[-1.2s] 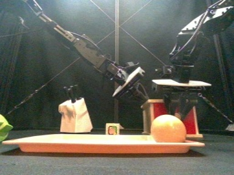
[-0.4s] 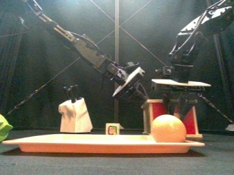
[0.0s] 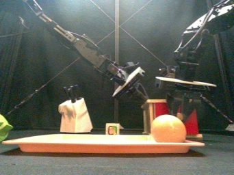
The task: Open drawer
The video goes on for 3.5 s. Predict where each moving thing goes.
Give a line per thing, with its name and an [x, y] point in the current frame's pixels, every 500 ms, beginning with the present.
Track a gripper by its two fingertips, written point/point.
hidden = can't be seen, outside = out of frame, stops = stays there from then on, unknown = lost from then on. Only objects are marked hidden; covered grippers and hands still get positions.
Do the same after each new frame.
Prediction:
red wooden drawer: [173, 118] [175, 118] [178, 118] [180, 119] [181, 119] [183, 119] [184, 119] [185, 119]
right gripper: [174, 120]/[184, 121] [176, 120]/[185, 121] [179, 121]/[188, 122] [182, 122]/[191, 123] [185, 123]/[194, 124] [187, 124]/[196, 125] [188, 124]/[198, 125] [190, 125]/[200, 126]

